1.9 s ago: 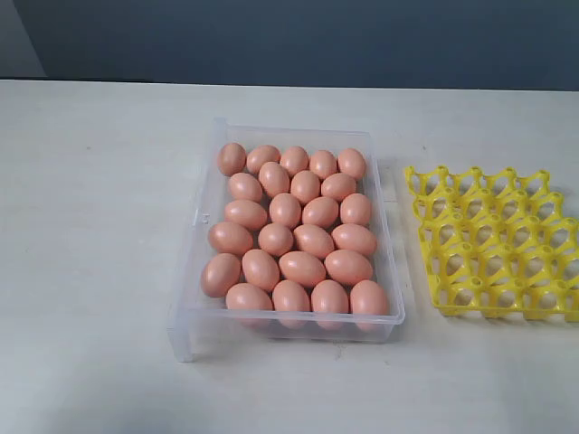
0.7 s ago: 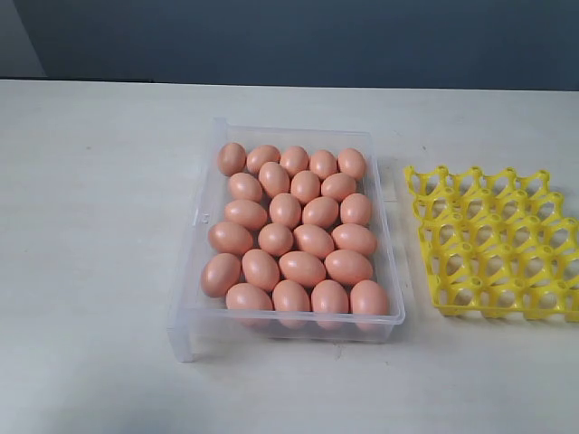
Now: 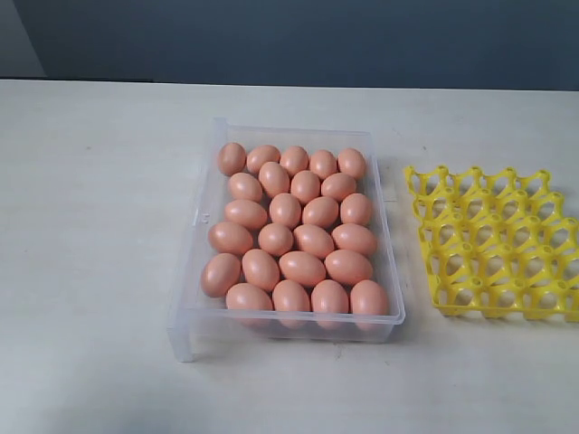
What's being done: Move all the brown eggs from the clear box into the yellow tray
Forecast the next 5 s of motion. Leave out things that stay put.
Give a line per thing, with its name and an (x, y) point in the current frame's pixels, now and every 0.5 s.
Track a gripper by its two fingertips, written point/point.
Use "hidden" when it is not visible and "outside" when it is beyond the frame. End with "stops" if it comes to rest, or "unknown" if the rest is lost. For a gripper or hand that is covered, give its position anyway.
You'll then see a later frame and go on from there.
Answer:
brown egg: (274, 179) (274, 179) (274, 179) (274, 179) (274, 179) (274, 179) (274, 179) (275, 180) (274, 182) (316, 166) (385, 135)
robot's right gripper: outside outside (451, 19)/(466, 16) outside (381, 13)/(400, 9) (355, 65)/(372, 59) (296, 132)/(313, 121) (260, 179)/(289, 158) (250, 186)/(279, 165) (258, 192)/(283, 175) (265, 92)/(298, 85)

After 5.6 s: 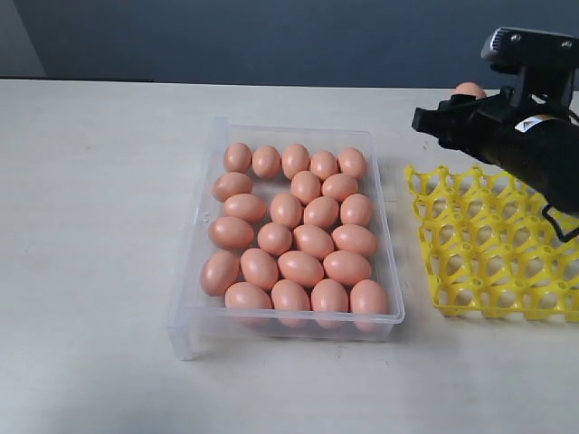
brown egg: (468, 99) (439, 136) (430, 152) (429, 159) hidden hidden (427, 179) stops
brown egg: (306, 187) (306, 187) (306, 187) (306, 187) (306, 187) (306, 187) (306, 187) (306, 188) (307, 188) (308, 189) (386, 164)
robot's right gripper: (439, 110)/(482, 115) (411, 148)/(448, 153) (409, 155)/(445, 160) (409, 169)/(445, 173) (406, 174)/(445, 177) (407, 153)/(449, 157) (350, 79)/(393, 77) (283, 162)/(316, 144) (287, 188)/(319, 171) (286, 200)/(317, 184) (264, 142)/(299, 130)

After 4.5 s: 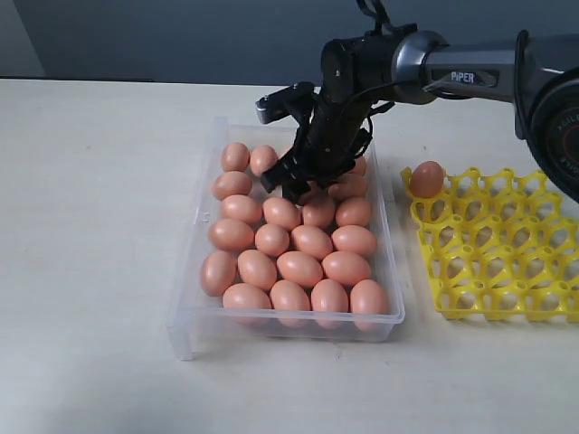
brown egg: (308, 189) (386, 164) (463, 138) hidden hidden hidden hidden hidden hidden hidden hidden
brown egg: (241, 210) (246, 209) (252, 208) stops
robot's right gripper: (286, 200)/(317, 184) (264, 142)/(299, 130) (454, 132)/(500, 135) (452, 159)/(496, 162) (443, 149)/(484, 152) (452, 163)/(493, 166) (448, 168)/(489, 169) (438, 170)/(478, 170) (438, 178)/(477, 178) (441, 170)/(481, 171) (440, 174)/(481, 172)

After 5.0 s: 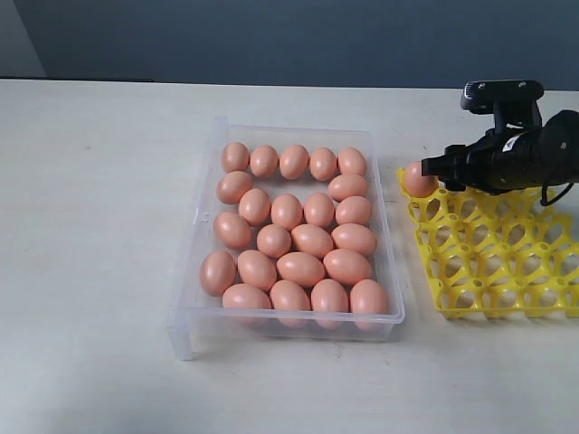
brown egg: (286, 212) (286, 212) (286, 212) (286, 212) (289, 214) (311, 175) (347, 111) (483, 130) (482, 164) stops
brown egg: (254, 207) (254, 207) (254, 207) (253, 207) (249, 205) (255, 206) (269, 210) (273, 212) (272, 204) (280, 212) (282, 213)
robot's right gripper: (440, 174)/(481, 172) (440, 174)/(481, 173) (436, 125)/(480, 123) (273, 162)/(311, 151) (268, 213)/(303, 204) (267, 208)/(300, 199) (284, 83)/(323, 78) (462, 117)/(502, 122) (465, 153)/(504, 156) stops

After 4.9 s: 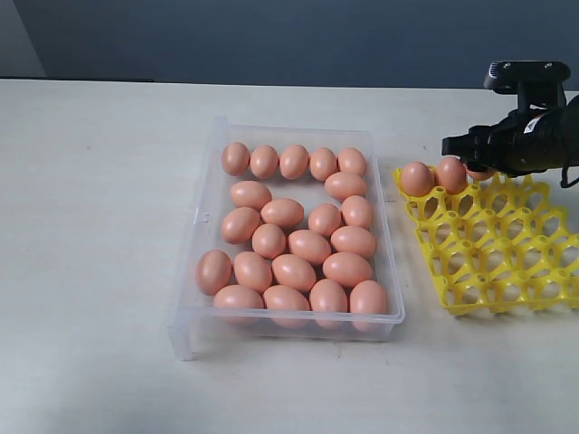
brown egg: (480, 164) (495, 158) (488, 168) (485, 175) stops
robot's right gripper: (463, 157)/(501, 157) (475, 153)/(513, 150) (475, 157)/(514, 156) (467, 169)/(505, 168) (466, 172)/(506, 171) (468, 163)/(509, 162) (471, 160)/(507, 161) (490, 158)/(490, 158) (490, 144)/(490, 144) (485, 174)/(485, 174) (487, 180)/(487, 180)

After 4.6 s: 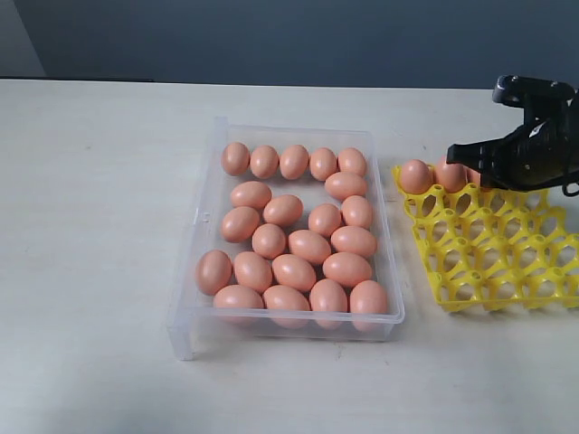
brown egg: (283, 211) (283, 211) (283, 211) (283, 211) (280, 211) (282, 213) (347, 140) (429, 47) (540, 98) hidden hidden
robot's right gripper: (486, 181)/(486, 181) (490, 167)/(490, 167) (441, 104)/(443, 105) (271, 146)/(308, 136) (259, 206)/(297, 206) (259, 222)/(295, 225) (267, 154)/(302, 153) (360, 48)/(404, 45) (507, 115)/(551, 121) (523, 136)/(561, 148) (517, 147)/(554, 155)

